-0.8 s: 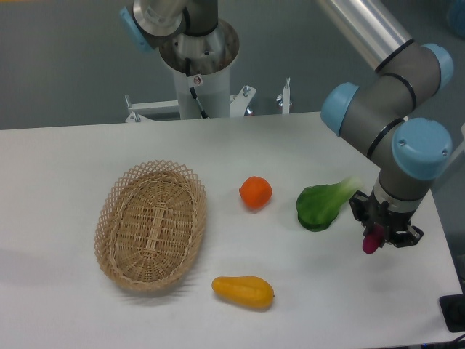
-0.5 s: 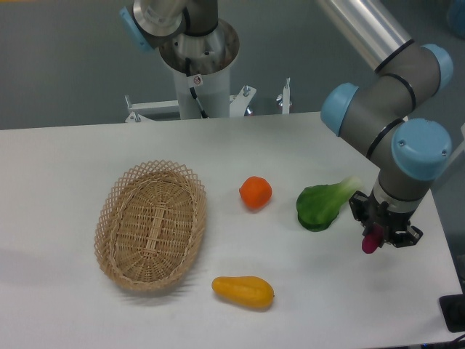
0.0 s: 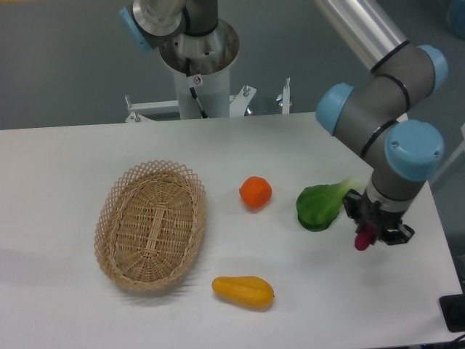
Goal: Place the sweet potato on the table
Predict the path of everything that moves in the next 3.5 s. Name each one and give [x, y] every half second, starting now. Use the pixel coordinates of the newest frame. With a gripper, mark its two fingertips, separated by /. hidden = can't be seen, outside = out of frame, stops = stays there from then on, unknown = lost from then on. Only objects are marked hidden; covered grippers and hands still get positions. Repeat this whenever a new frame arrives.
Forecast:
purple sweet potato: [371, 233] [333, 199] [303, 173] [289, 162] [278, 160] [270, 160] stops
gripper: [374, 241]/[363, 233] [331, 202]/[323, 195] [292, 175]/[286, 166] [281, 169]/[275, 157] [279, 165]/[272, 151] [286, 176]/[269, 147] [300, 184]/[281, 154] [329, 208]/[304, 178]

